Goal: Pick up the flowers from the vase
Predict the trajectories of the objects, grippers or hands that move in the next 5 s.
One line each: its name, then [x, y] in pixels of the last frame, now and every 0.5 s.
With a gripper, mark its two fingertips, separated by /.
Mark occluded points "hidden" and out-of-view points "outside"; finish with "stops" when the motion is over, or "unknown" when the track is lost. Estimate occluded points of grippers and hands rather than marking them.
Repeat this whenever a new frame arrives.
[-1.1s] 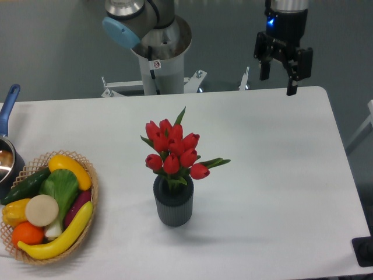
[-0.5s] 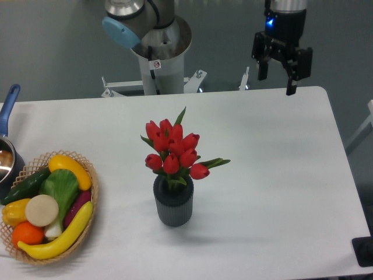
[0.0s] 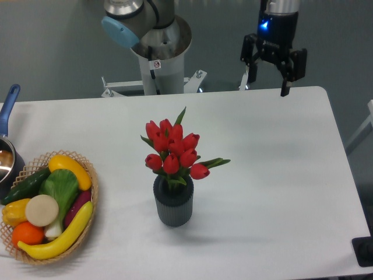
red tulip bouquet: [177, 152] [177, 152] [177, 152] [177, 152] [177, 152] [176, 152] [176, 152] [169, 154] [167, 156] [165, 158] [161, 162]
gripper: [284, 93]/[254, 81] [262, 108]/[230, 95] [238, 121]/[209, 106] [212, 145]/[185, 125] [204, 162]/[178, 141] [200, 173]/[174, 152] [190, 178]/[165, 154] [186, 185]/[162, 160] [181, 189]/[158, 164] [174, 187]/[157, 169] [170, 184]/[158, 171]

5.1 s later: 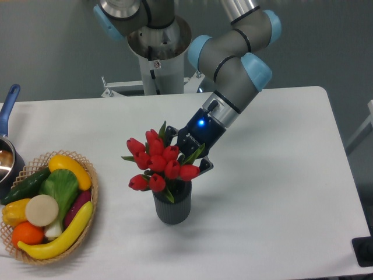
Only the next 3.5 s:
red tulip bouquet: [160, 163] [164, 152] [173, 137] [186, 127] [199, 120] [233, 115] [261, 118] [268, 122]
gripper: [170, 184]/[158, 171] [170, 178]/[156, 165] [176, 162]/[160, 149] [188, 157]/[169, 143] [196, 150]/[177, 136] [235, 143]/[213, 130] [259, 149]/[236, 137] [270, 148]/[247, 138]

